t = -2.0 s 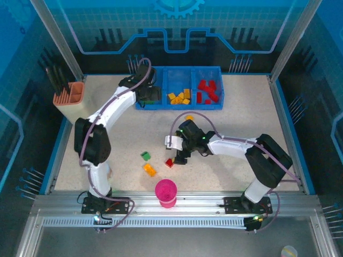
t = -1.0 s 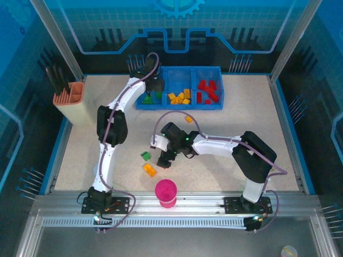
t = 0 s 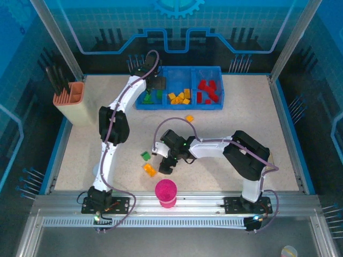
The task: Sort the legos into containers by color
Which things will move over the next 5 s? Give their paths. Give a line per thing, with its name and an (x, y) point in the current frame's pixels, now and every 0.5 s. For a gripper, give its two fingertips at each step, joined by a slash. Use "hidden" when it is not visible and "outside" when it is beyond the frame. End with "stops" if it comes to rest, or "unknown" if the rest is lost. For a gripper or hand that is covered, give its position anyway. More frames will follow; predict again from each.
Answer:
robot's left gripper: (146, 85)/(161, 85) (145, 83)/(160, 84) (138, 84)/(154, 86) (125, 108)/(143, 110) (124, 129)/(141, 129) (131, 150)/(147, 147) (136, 154)/(151, 147) (138, 162)/(151, 156) (138, 162)/(144, 159) (142, 129)/(148, 128) (145, 99)/(150, 98)
robot's right gripper: (162, 169)/(167, 152) (161, 164)/(164, 155) (173, 151)/(176, 146) (196, 112)/(200, 108) (200, 88)/(205, 85) (200, 92)/(206, 89) (199, 92)/(208, 88) (199, 88)/(208, 83) (201, 93)/(210, 89) (203, 104)/(213, 99) (190, 118)/(199, 113)

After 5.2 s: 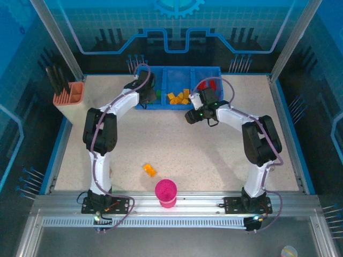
small yellow lego brick: (189, 118) hidden hidden hidden hidden hidden hidden hidden (175, 90) stops
long yellow lego brick: (150, 170) (150, 170) (150, 170) (150, 170) (150, 170) (150, 170) (150, 170) (149, 170) (150, 165) (155, 137) hidden
robot's left gripper: (145, 97)/(150, 96) (144, 94)/(154, 92) (146, 81)/(158, 78) (134, 96)/(147, 94) (132, 138)/(144, 135) (139, 163)/(151, 156) (144, 172)/(156, 164) (143, 174)/(155, 166) (143, 174)/(151, 170) (152, 149)/(157, 147) (160, 99)/(165, 98)
robot's right gripper: (188, 118)/(198, 112) (185, 119)/(195, 113) (185, 121)/(193, 115) (187, 121)/(191, 119) (185, 107)/(188, 104) (174, 90)/(178, 87) (176, 93)/(179, 90) (173, 94)/(179, 88) (174, 82)/(183, 74) (191, 92)/(201, 84) (202, 111)/(213, 104)

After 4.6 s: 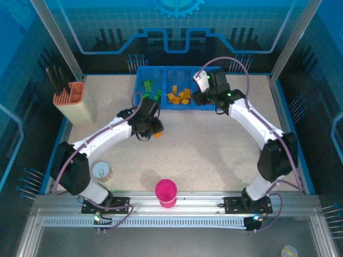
long yellow lego brick: (156, 132) hidden hidden hidden (178, 89) stops
robot's left gripper: (154, 132)/(159, 129) (163, 95)/(168, 93) (173, 81)/(178, 81) (171, 85)/(177, 85) (171, 80)/(181, 79) (141, 64)/(155, 65) (108, 127)/(123, 124) (107, 123)/(123, 121) (109, 119)/(127, 118) stops
robot's right gripper: (195, 95)/(206, 88) (204, 116)/(216, 110) (207, 134)/(224, 127) (208, 139)/(226, 133) (208, 136)/(226, 130) (207, 130)/(224, 125) (204, 125)/(221, 120) (203, 122)/(220, 117) (212, 122)/(230, 118) (231, 121)/(249, 121) (219, 127)/(236, 123)

